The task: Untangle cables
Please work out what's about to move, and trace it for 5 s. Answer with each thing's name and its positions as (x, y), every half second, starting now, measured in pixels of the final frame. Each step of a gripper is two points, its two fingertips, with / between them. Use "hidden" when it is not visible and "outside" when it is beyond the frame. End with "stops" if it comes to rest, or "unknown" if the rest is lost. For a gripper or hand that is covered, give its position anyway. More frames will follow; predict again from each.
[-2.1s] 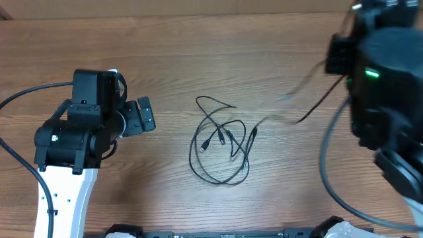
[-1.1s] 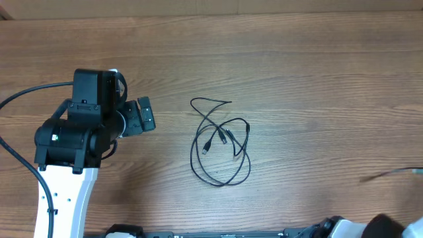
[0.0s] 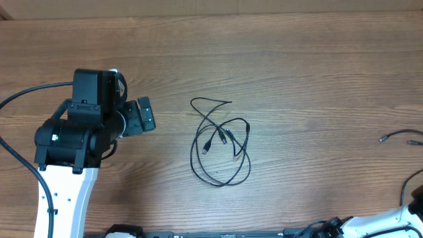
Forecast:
long black USB cable: (221, 152) (221, 152) (221, 152) (221, 152) (222, 152) (255, 109) (311, 45) (353, 59) (383, 86) (404, 106) (407, 95)
thin black USB cable: (218, 132) (218, 132) (218, 132) (218, 132) (219, 133) (230, 122) (247, 109) (253, 106) (254, 102) stops
robot's right gripper: outside outside (350, 66)/(377, 83) (263, 112)/(290, 113) (235, 144)/(240, 143) (260, 78)/(260, 78) outside outside outside outside (398, 55)/(414, 85)

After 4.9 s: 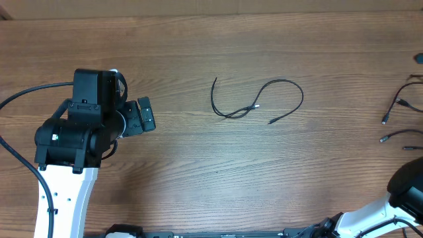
thin black USB cable: (254, 102) (254, 102) (254, 102) (268, 100) (302, 97) (337, 93) (357, 89) (358, 87) (358, 87) (358, 87) (355, 81)
robot's right gripper: (417, 56)/outside (288, 58)/(313, 75) (210, 90)/(237, 93) (200, 108)/(221, 107) (214, 77)/(214, 77) outside outside (401, 33)/outside (333, 96)/(353, 114) (330, 99)/(350, 117) (327, 88)/(345, 103)

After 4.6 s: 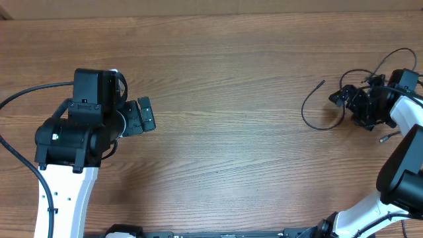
thin black USB cable: (358, 87) (355, 80) (352, 72) (366, 51) (382, 40) (368, 67) stops
robot's left gripper: (110, 121)/(148, 112) (110, 121)/(148, 112) (110, 121)/(148, 112) (110, 121)/(148, 112) (110, 121)/(148, 112) (110, 121)/(148, 112) (110, 121)/(148, 112) (110, 121)/(148, 112) (110, 121)/(148, 112) (111, 98)/(150, 91) (119, 109)/(156, 115)
robot's right gripper: (331, 97)/(352, 114) (323, 84)/(338, 98) (287, 76)/(287, 76) outside outside (370, 54)/(397, 74) (313, 62)/(342, 70) (290, 56)/(328, 61) stops

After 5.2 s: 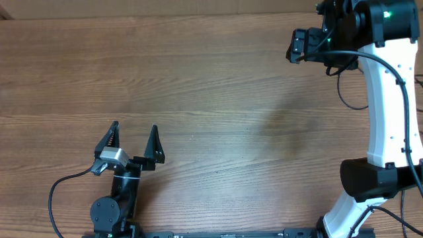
robot's left gripper: (119, 122)/(155, 126) (116, 140)/(151, 139) stops
robot's right gripper: (290, 56)/(328, 60) (290, 56)/(328, 60) (290, 56)/(328, 60) (290, 56)/(328, 60) (306, 31)/(349, 35) (295, 24)/(335, 15) (295, 117)/(333, 94) (288, 133)/(320, 123) (295, 136)/(331, 129) stops

